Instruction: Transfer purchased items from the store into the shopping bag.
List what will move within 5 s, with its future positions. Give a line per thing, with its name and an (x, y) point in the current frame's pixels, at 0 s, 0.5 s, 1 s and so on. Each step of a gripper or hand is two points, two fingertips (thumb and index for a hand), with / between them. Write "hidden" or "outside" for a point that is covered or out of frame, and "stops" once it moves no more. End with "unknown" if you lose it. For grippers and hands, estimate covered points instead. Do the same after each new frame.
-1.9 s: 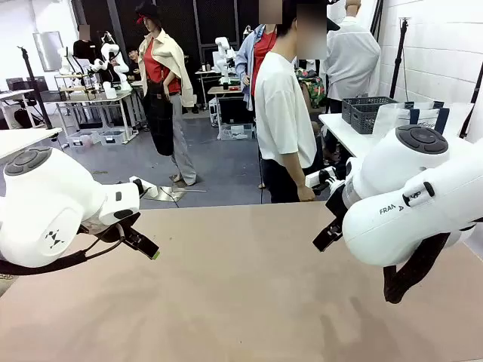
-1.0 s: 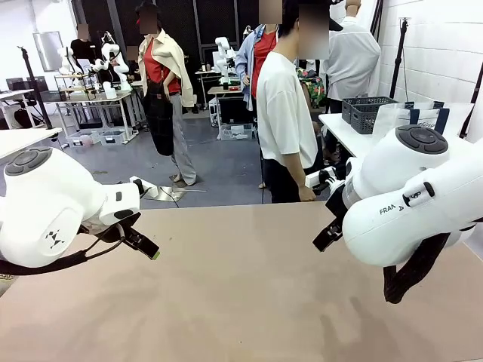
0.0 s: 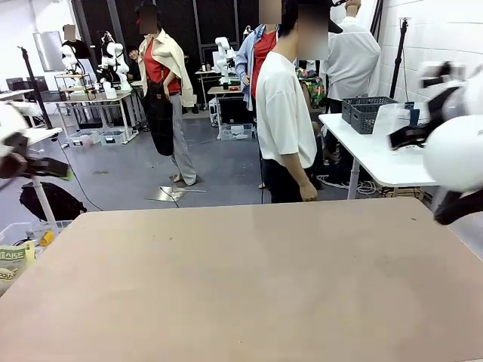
translucent white shopping bag with navy handles: (420, 129) (420, 129) (420, 129) (414, 125) (387, 128) (346, 137) (307, 136) (268, 149) (246, 166) (243, 193) (242, 223)
hand on the left: (315, 198)/(312, 204) (347, 152)/(348, 158) (374, 130)/(380, 134) (372, 129)/(377, 134) (346, 130)/(350, 137) (302, 134)/(307, 142) (267, 139)/(272, 147) (246, 146)/(247, 155) (235, 151)/(234, 160) (233, 160)/(231, 168) (233, 169)/(230, 178)
hand on the right: outside outside outside outside outside (304, 177)/(307, 183) (301, 184)/(305, 190) (306, 196)/(310, 201) (323, 201)/(327, 208) stops
robot's left gripper: (73, 179)/(38, 176) outside outside stops
robot's right gripper: (432, 142)/(393, 147) outside outside outside stops

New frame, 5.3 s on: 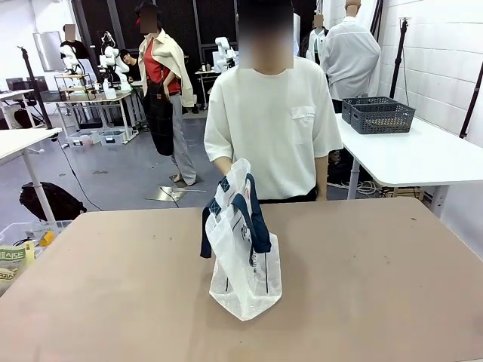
hand on the left: (233, 175)/(229, 184) (227, 187)/(223, 195) (221, 198)/(217, 205) (219, 198)/(215, 205) (247, 200)/(242, 206) (275, 202)/(270, 207) outside outside outside outside outside
robot's left gripper: outside (24, 205)/outside (156, 195)/(137, 205) (186, 197)/(170, 210) (189, 195)/(172, 207) (252, 178)/(229, 185) (243, 168)/(219, 173) (234, 165)/(211, 172) (235, 183)/(210, 187) (235, 187)/(211, 191) (237, 189)/(213, 194)
robot's right gripper: outside outside/(475, 177) (372, 188)/(342, 174) (350, 204)/(320, 192) (347, 203)/(316, 192) (299, 205)/(266, 197) (279, 209)/(244, 203) (286, 211)/(250, 207) (280, 213)/(244, 210) (260, 228)/(221, 223) (253, 225)/(214, 220)

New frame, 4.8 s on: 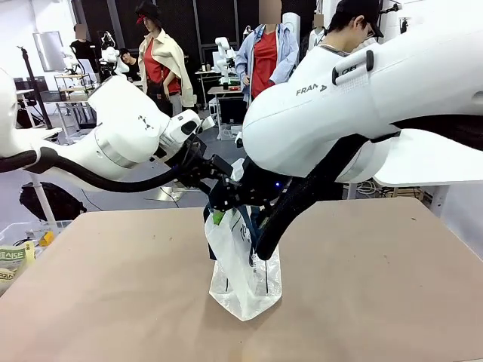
translucent white shopping bag with navy handles: (242, 241) (242, 241) (243, 242) (243, 242) (243, 242) (241, 241) (231, 229) (219, 213) (211, 215) (198, 213) (189, 216)
dark gray plastic basket: hidden hidden hidden hidden hidden hidden hidden (326, 173) (328, 189) (325, 214) (330, 235)
brown spiral notebook: hidden hidden hidden hidden hidden hidden hidden hidden hidden (313, 213) (315, 233)
yellow stationery item: hidden hidden hidden hidden hidden hidden hidden hidden (339, 207) (342, 237) (347, 261)
robot's left gripper: (236, 188)/(212, 193) (236, 189)/(212, 194) (235, 191)/(211, 195) (234, 194)/(210, 198) (231, 199)/(215, 201) (226, 200)/(221, 201) (214, 195)/(214, 195) (184, 184)/(183, 184) (166, 189)/(166, 189) (148, 196)/(147, 197) (138, 198)/(138, 199)
robot's right gripper: (255, 227)/(216, 221) (251, 223)/(211, 217) (258, 220)/(219, 215) (261, 224)/(222, 221) (259, 220)/(227, 219) (249, 225)/(238, 225) (250, 219)/(249, 219) (257, 213)/(256, 213) (256, 214)/(255, 214) (250, 208)/(250, 208) (244, 212)/(243, 212)

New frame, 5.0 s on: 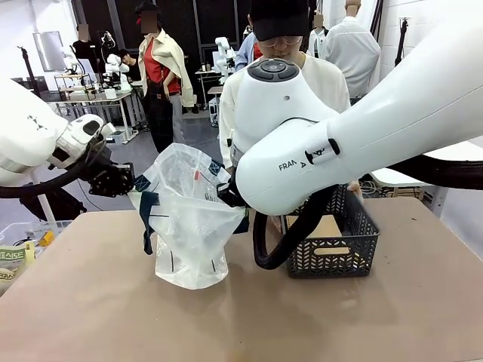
translucent white shopping bag with navy handles: (189, 216) (195, 238) (204, 244) stops
brown spiral notebook: (315, 233) (315, 233) (315, 233) (315, 233) (315, 233) (315, 233) hidden hidden hidden hidden (201, 192)
hand on the left: (286, 216)/(281, 230) (288, 219)/(282, 231) outside outside outside outside outside outside outside outside (198, 164)/(193, 186)
robot's left gripper: (138, 198)/(138, 199) (143, 217)/(143, 217) (151, 227)/(150, 227) stops
robot's right gripper: (244, 212)/(243, 212) (250, 232)/(250, 232) (257, 232)/(257, 233) stops

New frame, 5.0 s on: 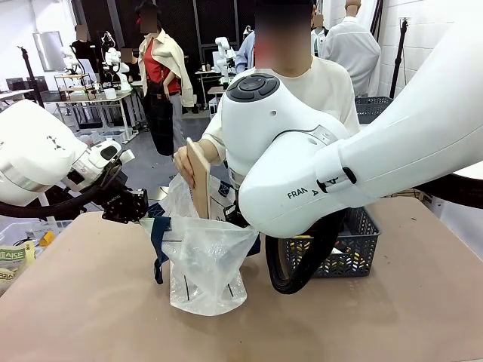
brown spiral notebook: (201, 192) (206, 211) (211, 231) (216, 251) (216, 251) (216, 251) (216, 251) (216, 251) (217, 251) stops
red and white stationery pack: (324, 252) (324, 252) (324, 252) (324, 252) (321, 246) (318, 239) hidden (220, 158) (217, 178) (212, 209) (207, 241)
hand on the left: (198, 164)/(193, 186) (236, 187)/(229, 205) (274, 209)/(266, 224) (312, 232)/(302, 243) (313, 231)/(302, 240) (314, 229)/(302, 237) outside (225, 155)/(220, 165) outside outside outside

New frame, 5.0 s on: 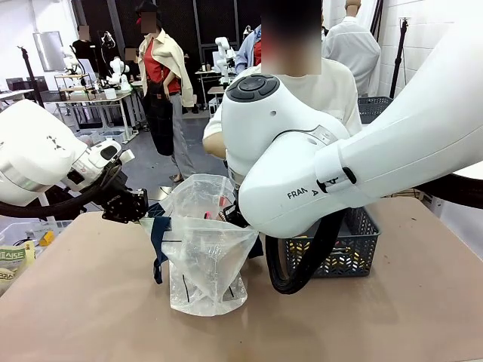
yellow stationery item: (347, 261) (347, 261) (347, 261) (337, 246) (301, 240) (247, 241) (207, 248) (217, 270) stops
hand on the left: outside (315, 232)/(306, 240) (347, 235)/(337, 250) (332, 231)/(319, 241) (298, 227)/(283, 234) (252, 222)/(235, 229) (214, 219)/(196, 225) outside (311, 235)/(300, 246) (314, 231)/(303, 239) (320, 226)/(310, 236)

